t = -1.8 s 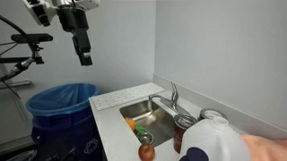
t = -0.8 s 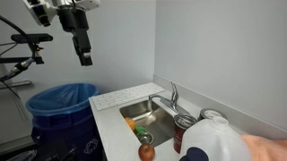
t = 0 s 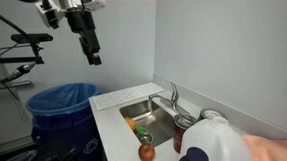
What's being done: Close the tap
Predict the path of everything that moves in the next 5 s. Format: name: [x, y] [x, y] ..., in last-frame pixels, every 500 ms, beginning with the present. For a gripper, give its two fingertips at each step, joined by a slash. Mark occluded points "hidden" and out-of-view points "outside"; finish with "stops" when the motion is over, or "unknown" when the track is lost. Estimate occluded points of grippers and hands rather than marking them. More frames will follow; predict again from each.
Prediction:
gripper: [99, 64]/[93, 64] [109, 65]/[102, 64] [115, 66]/[106, 64] [114, 65]/[106, 64] [115, 65]/[107, 64] [133, 64]/[122, 62] [148, 65]/[137, 63] [161, 69]/[150, 66] [164, 68]/[152, 65] [165, 69]/[153, 66] [173, 75]/[162, 72]

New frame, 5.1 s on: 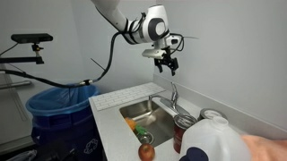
gripper: [173, 75]/[162, 72] [174, 77]/[163, 75] [176, 80]/[166, 77] [177, 84]/[166, 81] [175, 86]/[165, 82] [173, 88]/[163, 84] [170, 92]/[160, 88] [167, 95]/[158, 91] [168, 95]/[158, 90] [172, 88]/[162, 84] [172, 76]/[161, 73]

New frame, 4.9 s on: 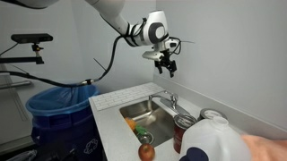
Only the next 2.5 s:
gripper: [172, 77]/[162, 74] [166, 73]/[155, 70] [156, 75]/[145, 72] [150, 75]/[140, 71] [148, 72]/[138, 68] [147, 72]/[137, 68]

